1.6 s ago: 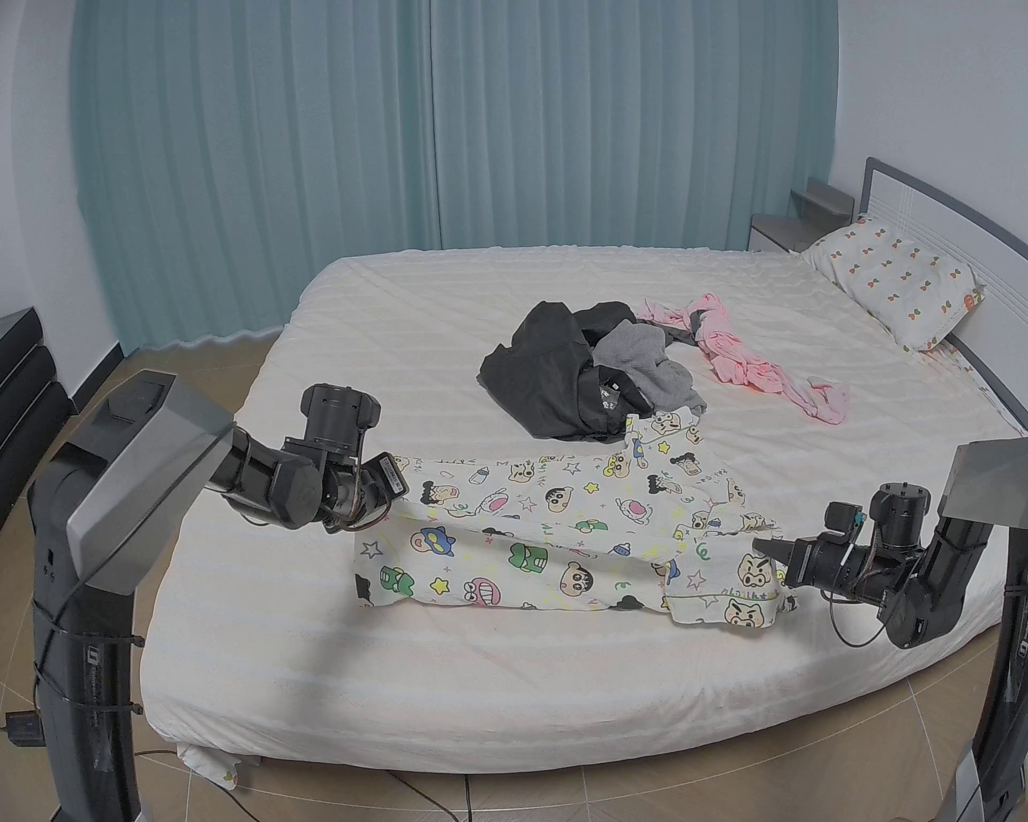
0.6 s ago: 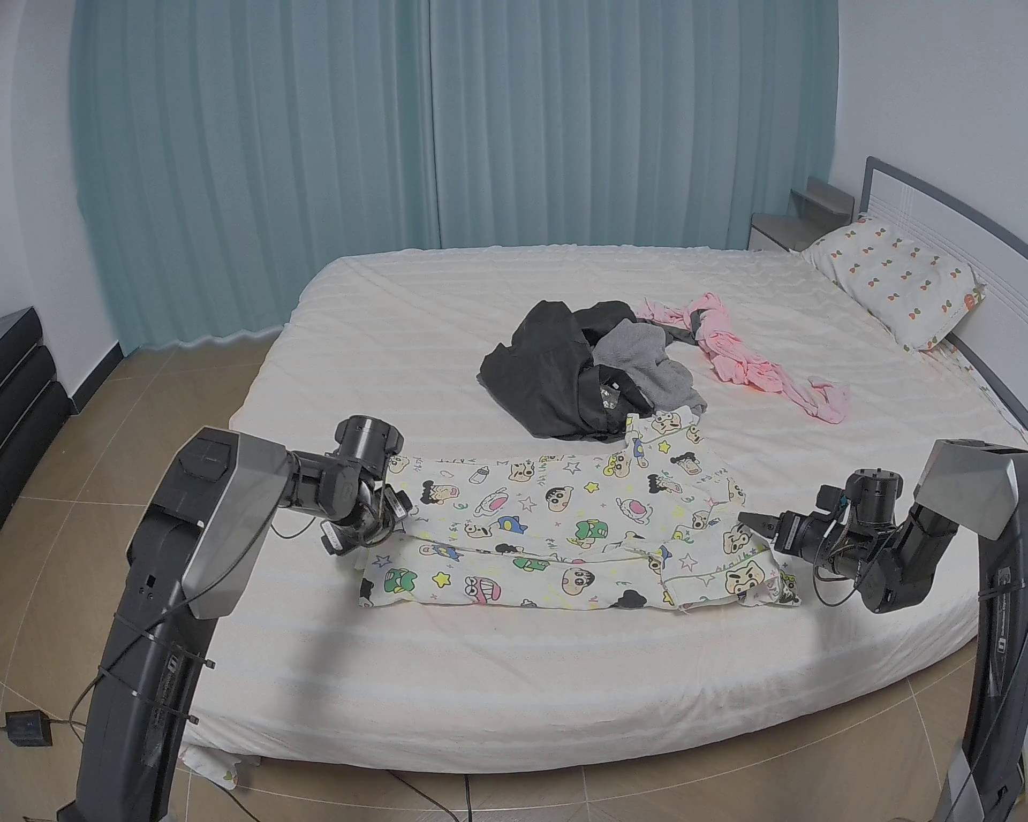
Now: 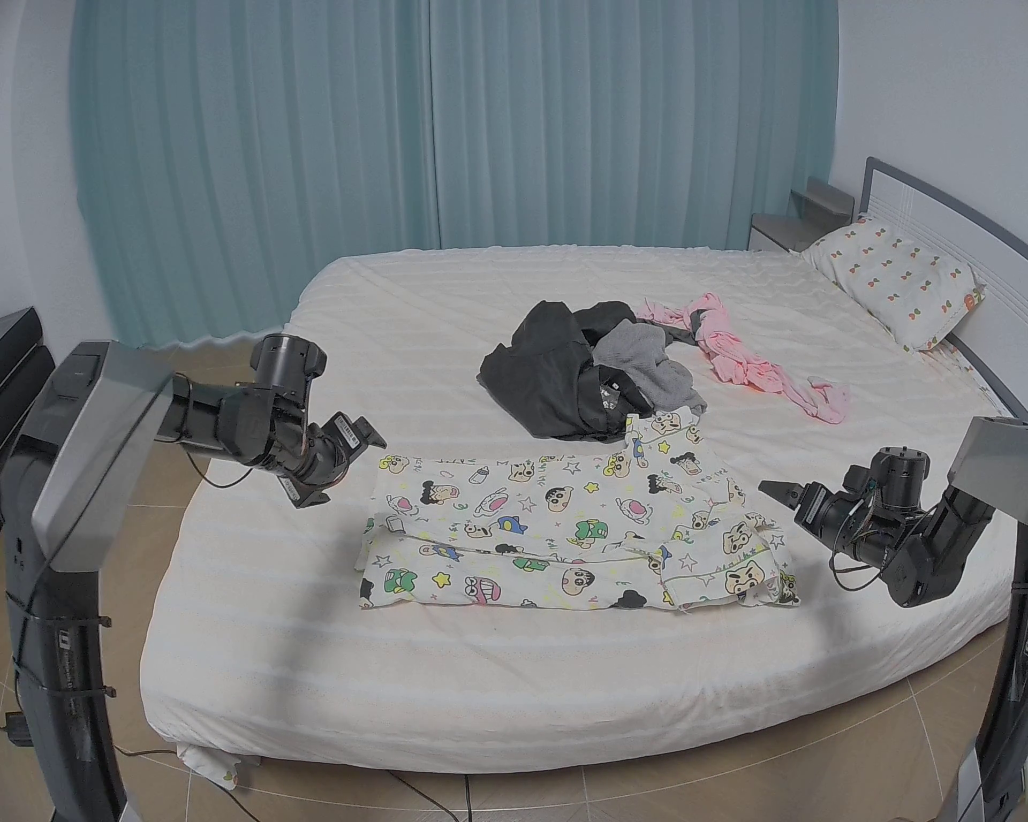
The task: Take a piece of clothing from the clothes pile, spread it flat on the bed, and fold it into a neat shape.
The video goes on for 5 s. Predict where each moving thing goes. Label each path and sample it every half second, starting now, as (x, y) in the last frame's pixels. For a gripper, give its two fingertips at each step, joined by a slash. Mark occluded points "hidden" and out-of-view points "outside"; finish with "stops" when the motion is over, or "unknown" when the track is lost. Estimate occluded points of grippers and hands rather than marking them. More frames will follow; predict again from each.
white cartoon-print pajama shirt: (578, 527) (578, 537) (578, 548) (578, 557) (578, 557) (579, 560) (580, 575) (582, 594) (583, 608) stops
robot's left gripper: (326, 503)/(379, 453) (317, 568)/(361, 507) (311, 619)/(343, 551) (308, 623)/(340, 555) (311, 628)/(344, 560) (317, 632)/(351, 565) (321, 635)/(357, 569) (324, 634)/(359, 570) (330, 631)/(365, 569) (347, 620)/(393, 572) (361, 643)/(423, 613)
robot's right gripper: (760, 485)/(796, 516) (716, 486)/(749, 527) (676, 517)/(713, 560) (698, 547)/(740, 588) (707, 566)/(750, 603) (711, 534)/(751, 576) (709, 505)/(751, 549) (704, 510)/(746, 554) (698, 515)/(742, 558) (689, 528)/(734, 568) (684, 540)/(730, 578)

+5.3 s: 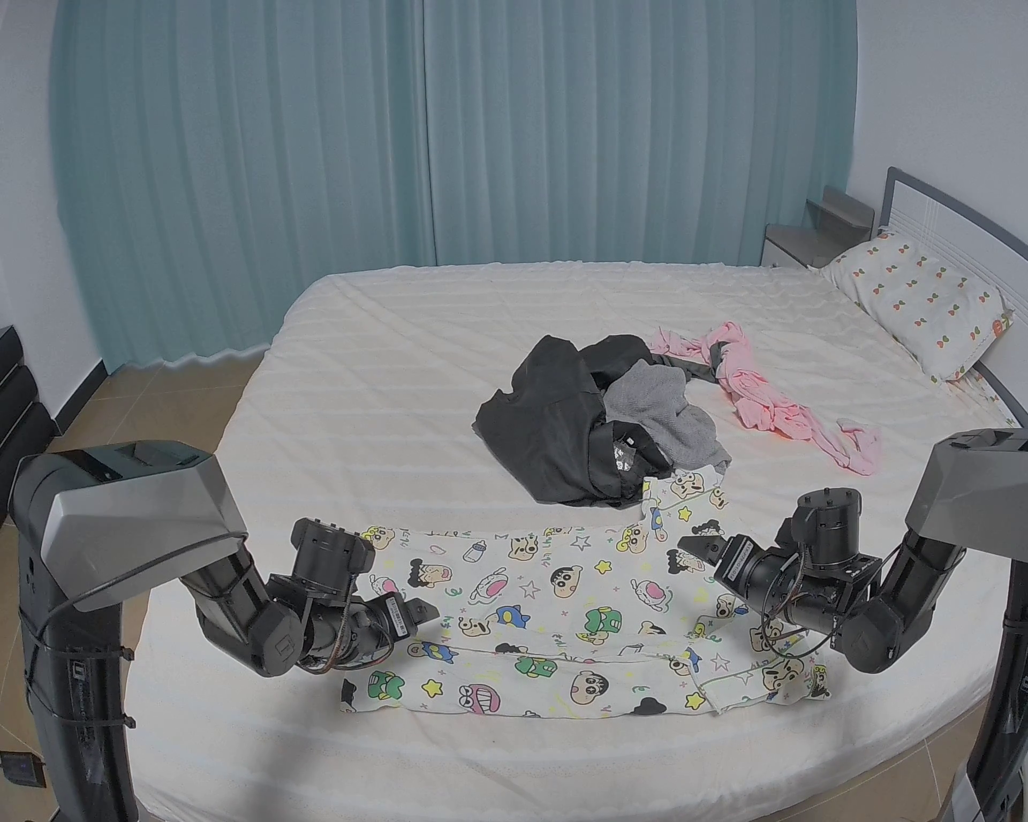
robot's left gripper: (371, 643)/(437, 618) (388, 602)/(452, 576) (369, 559)/(421, 518) (338, 574)/(391, 557) (350, 593)/(400, 587) (357, 611)/(408, 609) (380, 625)/(385, 625) (369, 630)/(372, 630) (359, 642)/(362, 642) (339, 646)/(342, 646) (336, 631)/(339, 631)

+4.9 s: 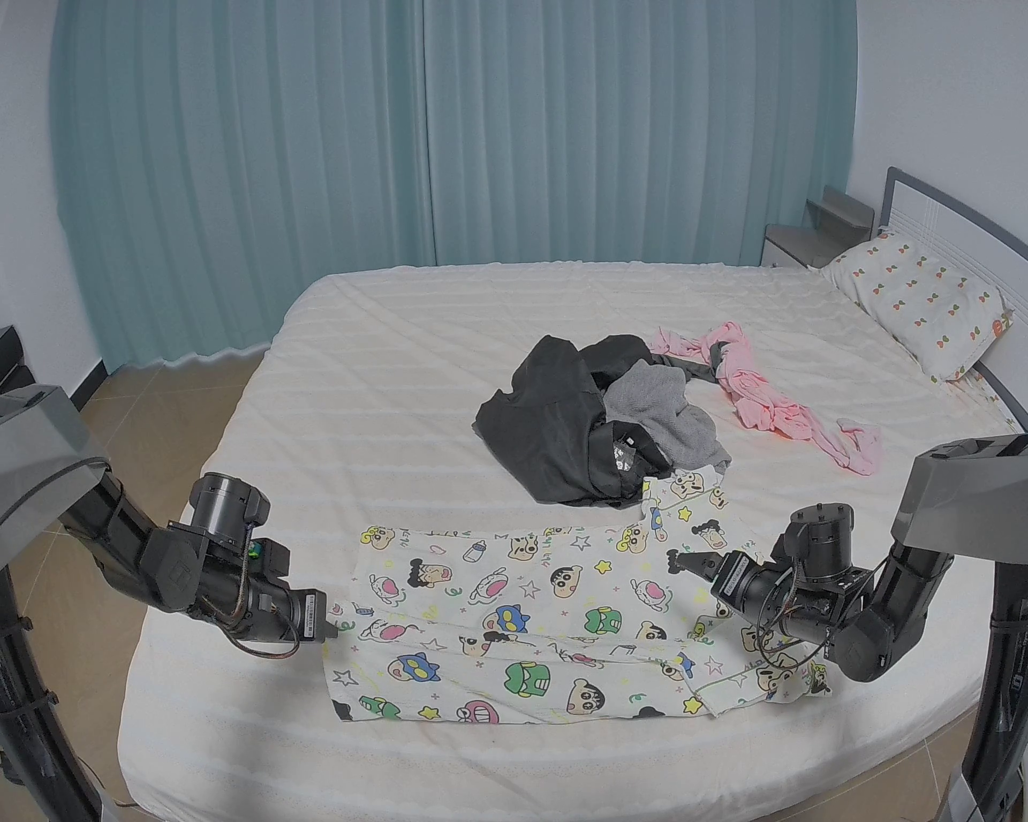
white cartoon-print pajama shirt: (577, 616) (578, 618) (578, 618) (578, 618) (578, 616) (578, 616) (578, 616) (581, 645) (583, 653) stops
robot's left gripper: (333, 633)/(336, 633) (314, 638)/(373, 635) (308, 621)/(363, 596) (297, 641)/(348, 614) (293, 641)/(344, 614) (292, 635)/(343, 603) (297, 622)/(344, 583) (306, 611)/(355, 573) stops
robot's right gripper: (681, 559)/(728, 595) (706, 551)/(754, 581) (733, 604)/(783, 618) (751, 639)/(758, 641) (770, 615)/(773, 616) (752, 602)/(795, 614) (787, 558)/(839, 575) (801, 536)/(852, 556) stops

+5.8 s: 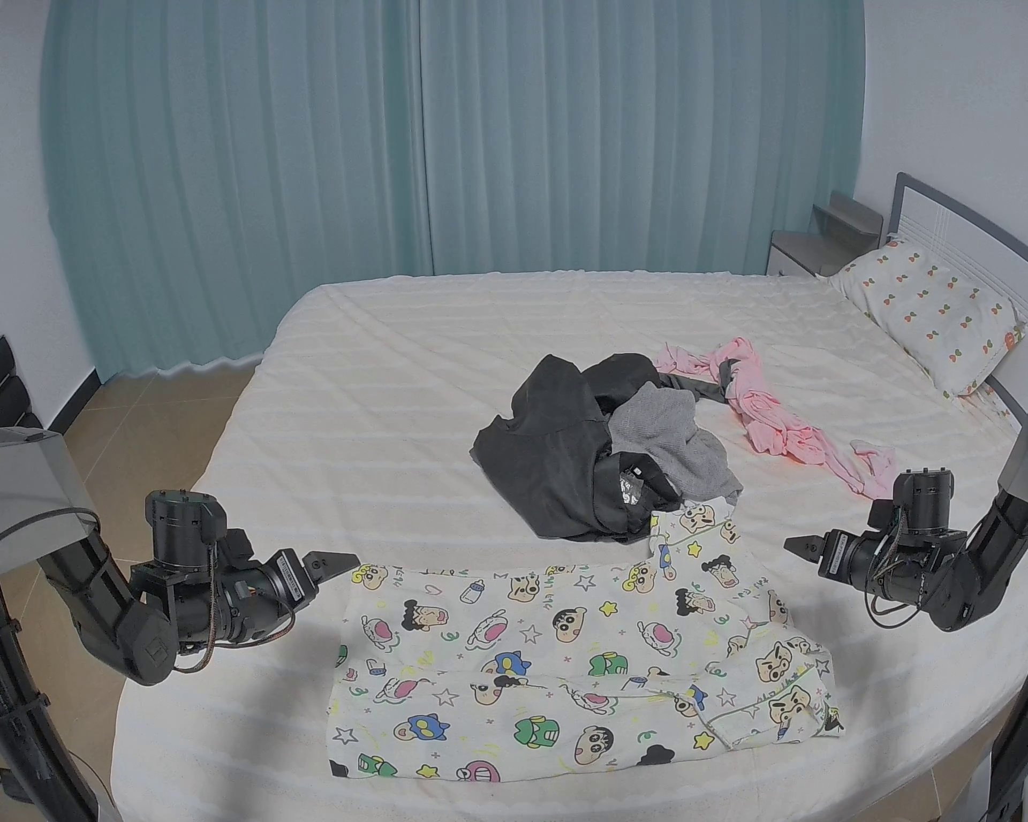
robot's left gripper: (305, 601)/(354, 563) (311, 575)/(362, 541) (335, 566)/(392, 550) (347, 585)/(404, 576) (378, 573)/(380, 573) (364, 548)/(366, 547) (362, 542)/(365, 541) (361, 541)/(363, 540) (355, 531)/(358, 530) (342, 536)/(345, 535) (327, 544)/(330, 544)
robot's right gripper: (789, 544)/(841, 561) (780, 549)/(833, 565) (768, 559)/(822, 573) (760, 565)/(816, 577) (746, 552)/(799, 569) (716, 543)/(768, 561) (683, 542)/(734, 560) (696, 539)/(703, 542) (711, 522)/(713, 524) (717, 527)/(719, 528) (731, 541)/(732, 542)

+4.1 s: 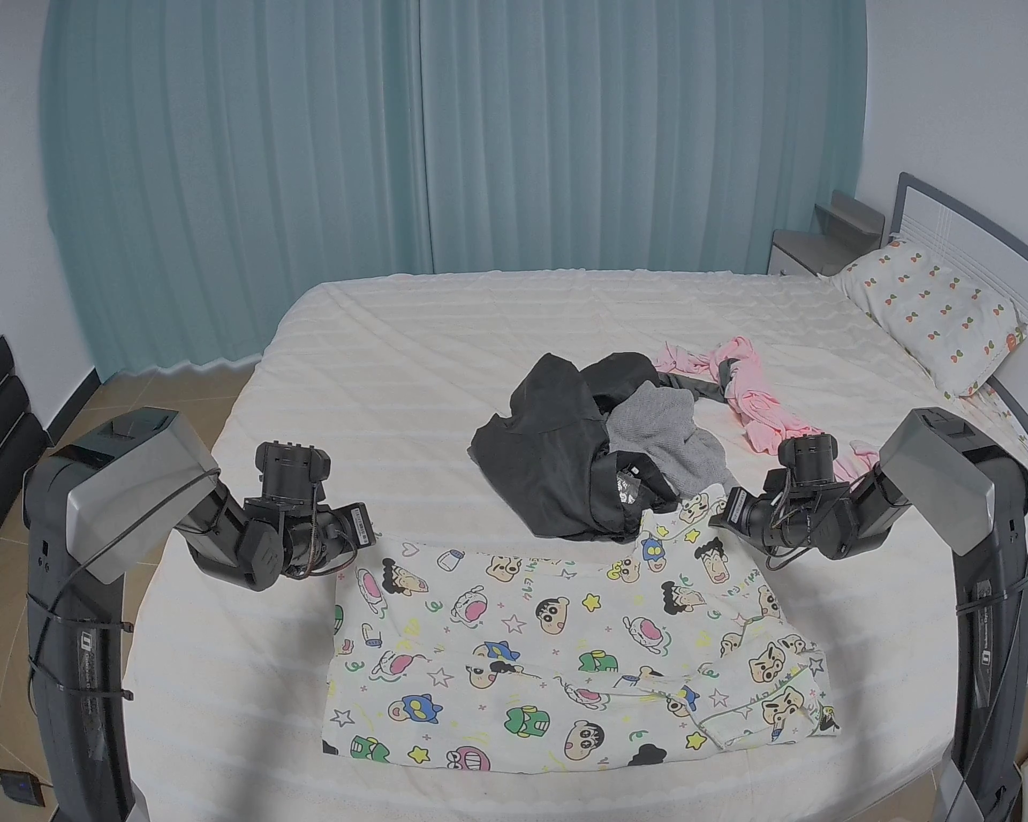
white cartoon-print pajama shirt: (573, 652) (570, 655) (569, 662) (571, 683) (575, 695) (575, 697) (575, 697) (575, 697) (575, 697) (575, 694) (523, 683)
robot's left gripper: (353, 530)/(355, 529) (339, 539)/(342, 538) (326, 552)/(329, 552) (324, 612)/(327, 611) (329, 672)/(332, 672) (277, 680)/(338, 674) (248, 661)/(295, 631) (274, 658)/(336, 648) (319, 687)/(386, 688) (367, 689)/(372, 689) (332, 660)/(336, 659)
robot's right gripper: (714, 520)/(716, 522) (719, 527)/(721, 529) (735, 549)/(737, 550) (756, 605)/(758, 605) (757, 643)/(760, 643) (762, 612)/(805, 613) (705, 589)/(752, 601) (690, 637)/(746, 648) (714, 612)/(769, 631) (733, 601)/(782, 623) (741, 596)/(789, 619)

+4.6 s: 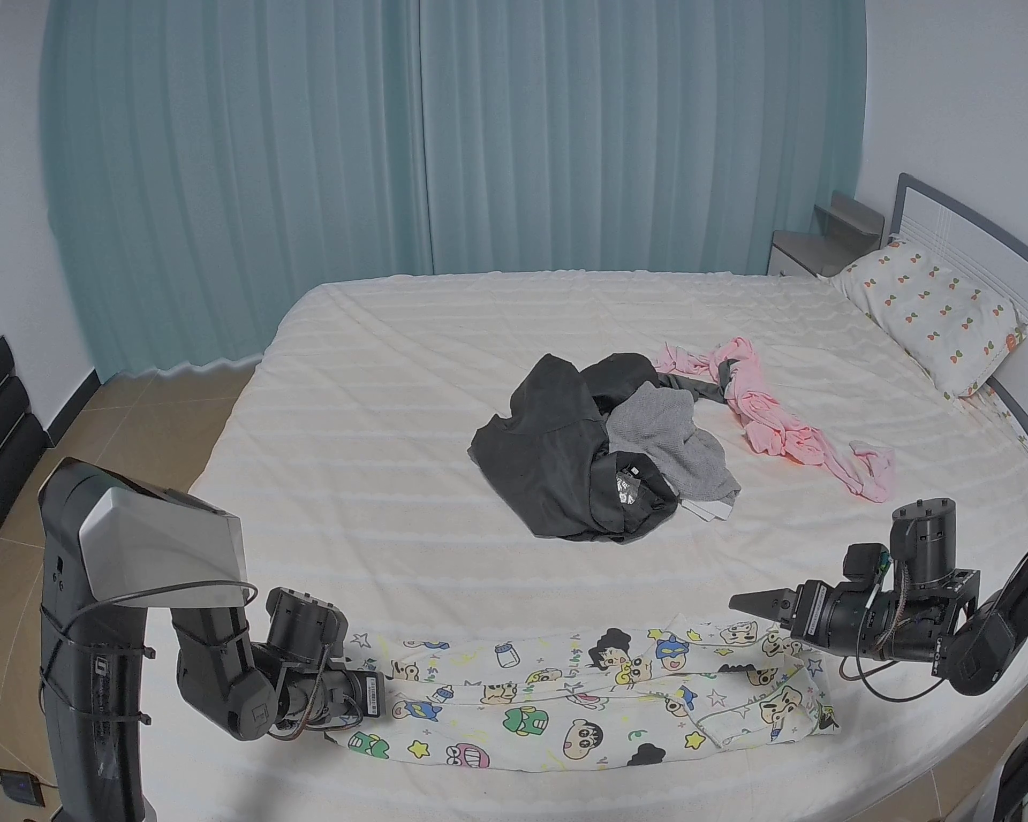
white cartoon-print pajama shirt: (575, 694) (510, 681) (445, 668) (381, 655) (414, 659) (457, 663) (480, 663) (488, 659) (494, 653) (511, 648) (543, 651)
robot's left gripper: (367, 684)/(371, 685) (318, 648)/(322, 648) (210, 605)/(214, 604) (166, 565)/(169, 563) (309, 566)/(314, 565) (517, 604)/(523, 603) (486, 624)/(578, 604) (402, 635)/(484, 595) (359, 633)/(426, 580) (337, 622)/(384, 558) (331, 637)/(378, 574)
robot's right gripper: (734, 601)/(784, 623) (741, 595)/(790, 618) (744, 594)/(792, 617) (748, 591)/(795, 615) (748, 591)/(796, 614) (749, 590)/(796, 613) (747, 593)/(794, 616) (716, 617)/(768, 634) (658, 637)/(718, 647) (601, 674)/(666, 677) (600, 686)/(666, 688)

